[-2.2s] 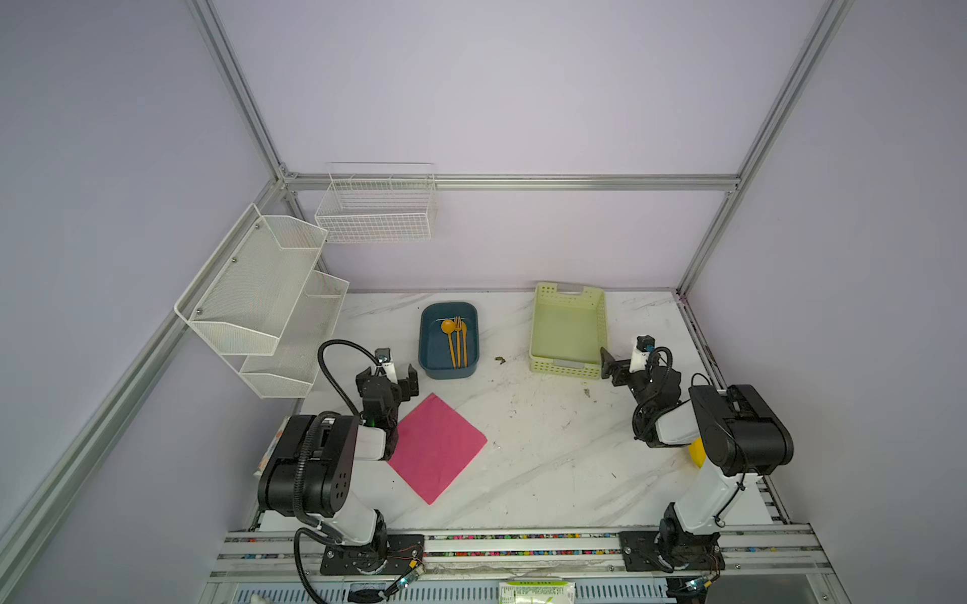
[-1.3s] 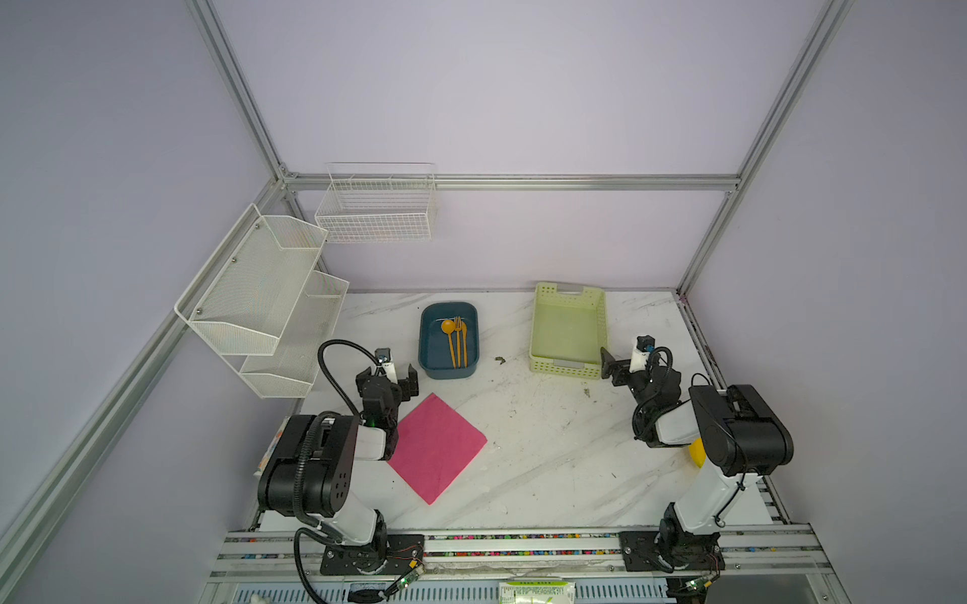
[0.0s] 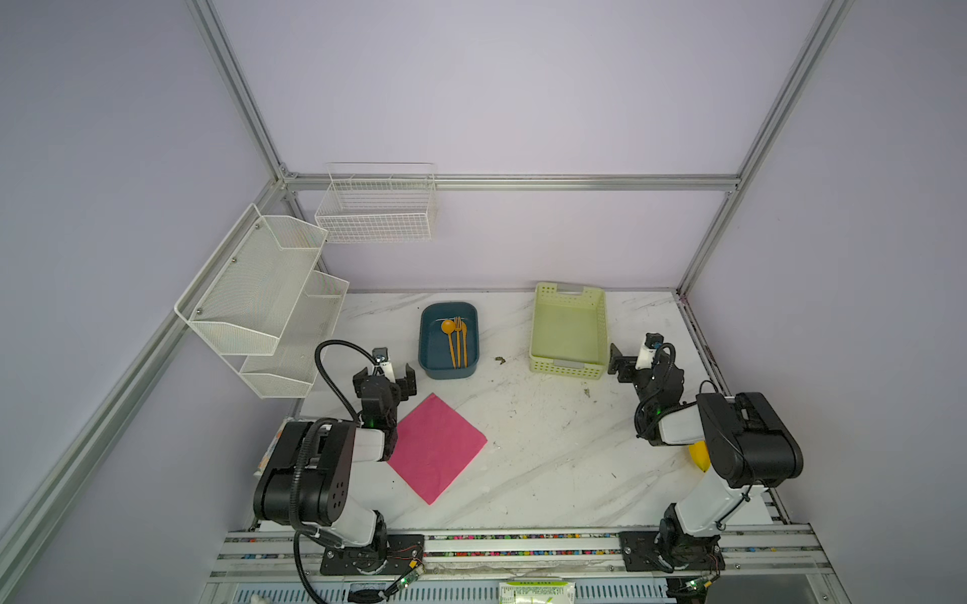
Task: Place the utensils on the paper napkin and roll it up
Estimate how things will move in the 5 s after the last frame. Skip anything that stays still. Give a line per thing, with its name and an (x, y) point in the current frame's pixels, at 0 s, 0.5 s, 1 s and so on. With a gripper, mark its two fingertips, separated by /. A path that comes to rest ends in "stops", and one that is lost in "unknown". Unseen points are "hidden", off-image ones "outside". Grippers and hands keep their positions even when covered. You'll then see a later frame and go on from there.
pink paper napkin: (431, 447) (431, 447) (431, 447) (431, 447) (431, 447) (431, 447) (443, 446) (477, 441) (502, 433) stops
robot's left gripper: (370, 368)/(407, 366) (360, 354)/(400, 349) (385, 377)/(420, 371) (402, 385)/(437, 383) (438, 413)/(466, 413) (468, 435)/(491, 434) (484, 444)/(506, 443) (523, 439)/(545, 437) (547, 429)/(568, 427) (501, 381)/(520, 381) (478, 426)/(493, 426)
robot's right gripper: (612, 346)/(646, 346) (621, 305)/(645, 308) (604, 327)/(613, 329) (604, 329)/(606, 330) (603, 326)/(607, 327) (605, 313)/(617, 316) (611, 304)/(624, 307) (612, 307)/(624, 310) (599, 314)/(611, 317) (539, 365)/(549, 366) (530, 412)/(538, 413)

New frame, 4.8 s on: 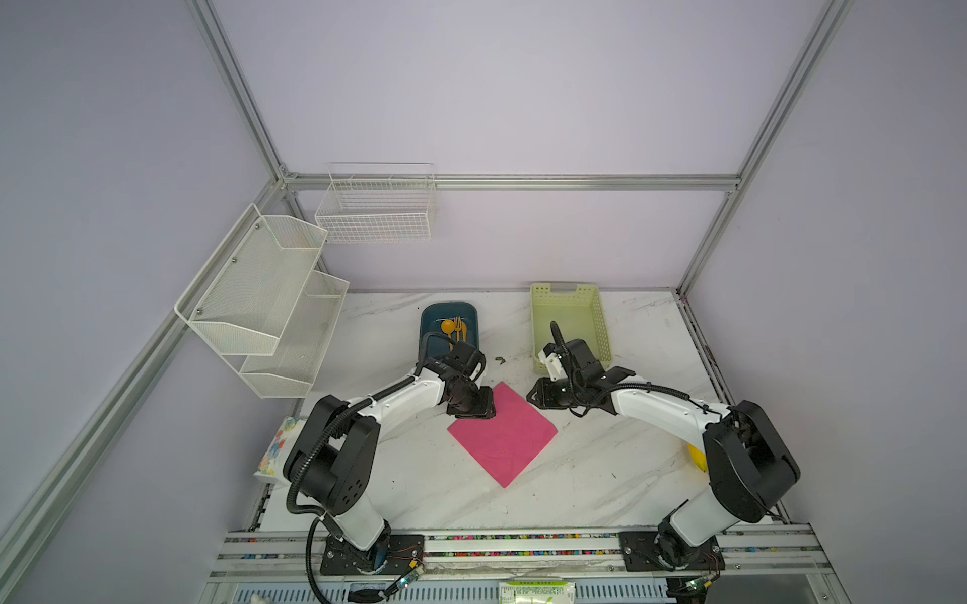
robot's left gripper: (480, 413)/(495, 413) (478, 438)/(492, 438) (484, 451)/(498, 451) (477, 442)/(493, 443) (468, 360)/(484, 361) (447, 341)/(458, 341) (448, 336)/(455, 335) (451, 343)/(455, 342) (452, 342)/(454, 342) (452, 340)/(453, 340) (450, 317)/(451, 317)
robot's right gripper: (528, 397)/(536, 397) (531, 427)/(539, 427) (537, 433)/(545, 432) (538, 426)/(546, 426) (531, 388)/(539, 387) (530, 381)/(539, 380) (530, 375)/(538, 374) stops

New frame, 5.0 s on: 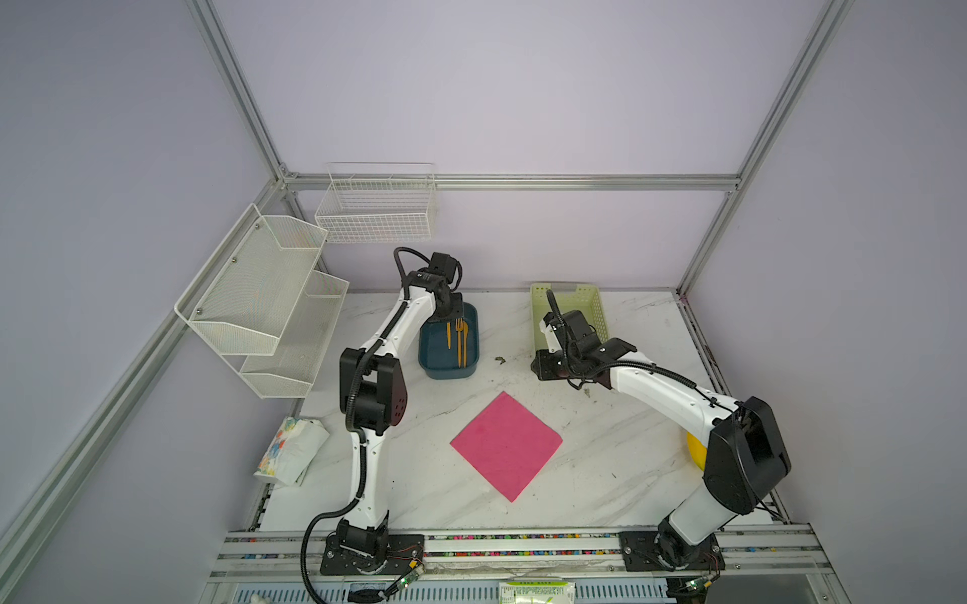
orange spoon: (447, 323) (449, 343) (470, 388) (479, 404) (489, 419) (494, 427) stops
robot's left gripper: (450, 316)/(450, 316) (451, 335)/(452, 335) (470, 379)/(471, 379) (489, 411)/(490, 411) (495, 423)/(495, 423) (495, 427)/(495, 427) (494, 427)/(495, 427) (492, 427)/(497, 427) (489, 428)/(496, 428) (491, 414)/(498, 414) (484, 381)/(491, 382)
robot's right gripper: (532, 367)/(541, 367) (540, 356)/(549, 356) (545, 353)/(554, 352) (550, 347)/(558, 346) stops

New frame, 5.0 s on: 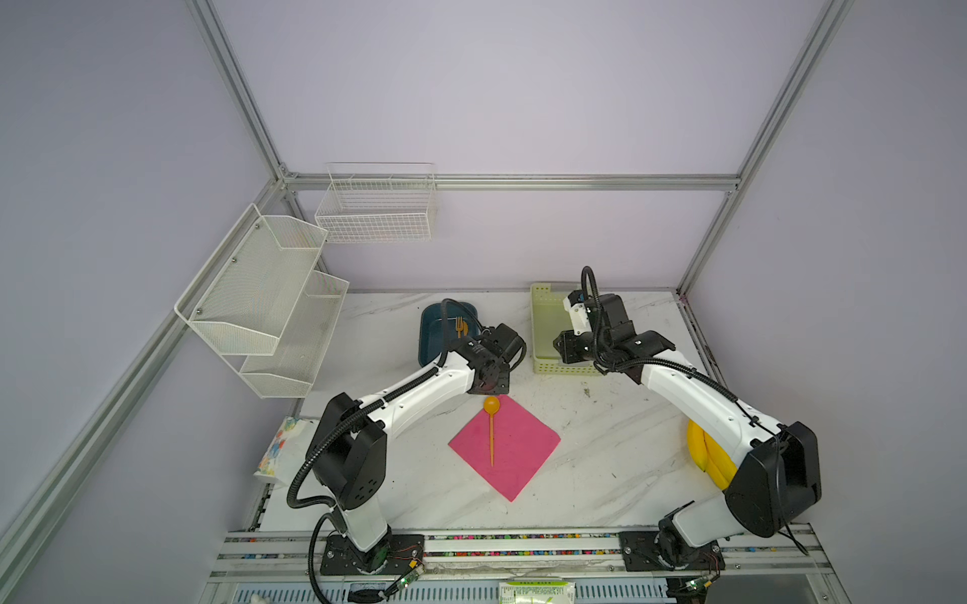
robot's left gripper: (485, 385)/(492, 385) (461, 357)/(469, 357) (448, 350)/(454, 350) (455, 339)/(461, 338) (458, 341)/(463, 341) (460, 339)/(463, 339) (460, 338)/(462, 338) (460, 338)/(461, 338) (459, 321)/(460, 321) (454, 319)/(455, 319) (463, 334)/(464, 334)

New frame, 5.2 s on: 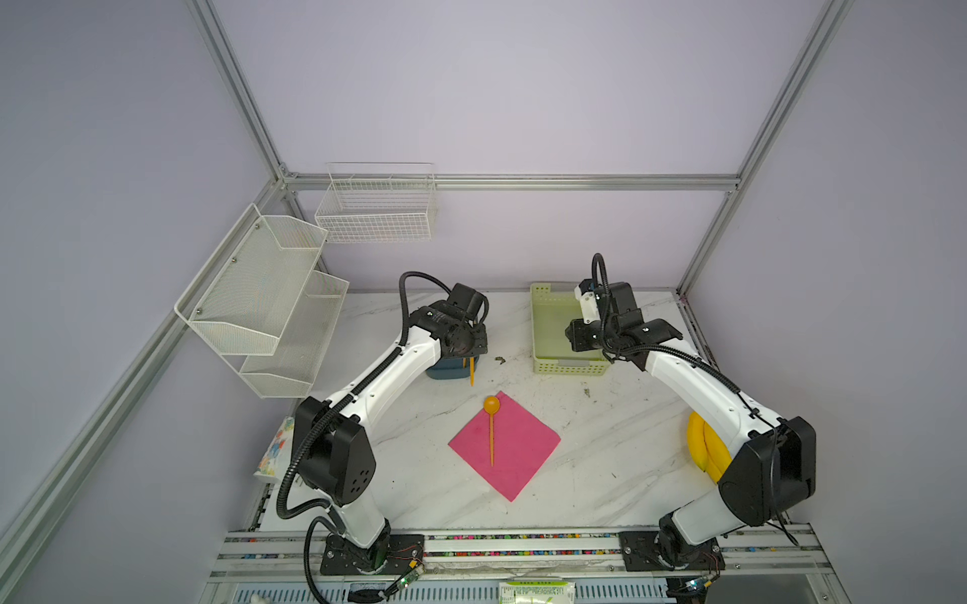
orange fork: (471, 358) (489, 387) (504, 413) (510, 422) (508, 427) stops
robot's left gripper: (472, 345)/(473, 345) (487, 387)/(489, 387) (505, 404)/(506, 404) (511, 413)/(512, 413) (509, 421)/(510, 421) (508, 424)/(509, 424) (505, 426)/(507, 426) (502, 426)/(503, 426) (497, 427)/(506, 427) (494, 412)/(503, 411) (471, 418)/(474, 418)
robot's right gripper: (565, 332)/(575, 331) (566, 333)/(575, 331) (566, 332)/(575, 331) (567, 333)/(576, 332) (567, 334)/(576, 333) (567, 334)/(577, 333) (568, 333)/(577, 332) (568, 333)/(578, 332) (568, 333)/(578, 332) (566, 337)/(575, 336) (561, 357)/(569, 357)

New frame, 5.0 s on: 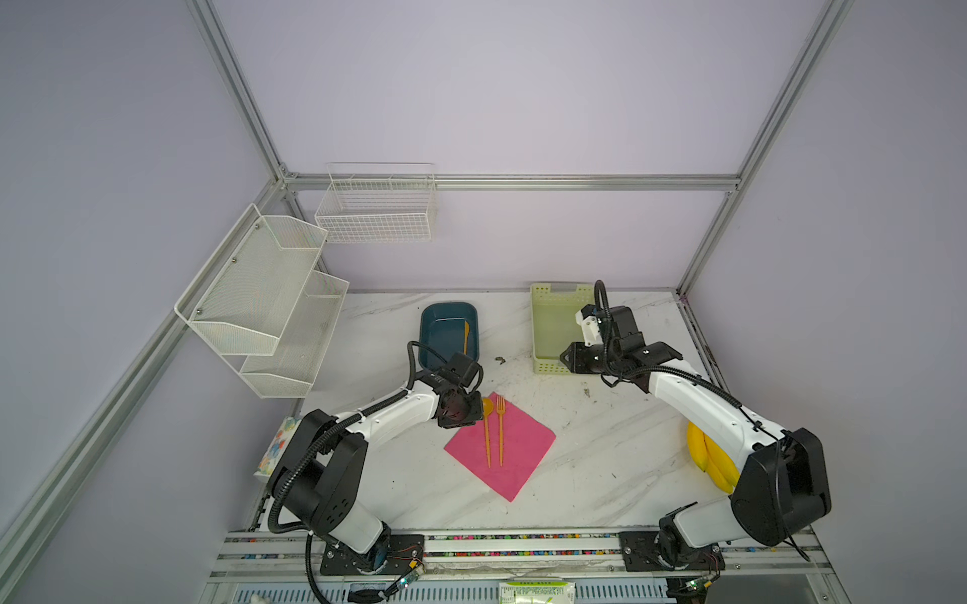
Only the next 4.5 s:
robot's left gripper: (471, 418)/(474, 418) (477, 432)/(479, 432) (475, 429)/(477, 429) (447, 401)/(452, 400) (431, 390)/(438, 389) stops
robot's right gripper: (561, 357)/(568, 357) (549, 370)/(556, 372) (528, 390)/(535, 392) (502, 405)/(509, 406) (499, 415)/(506, 416) stops

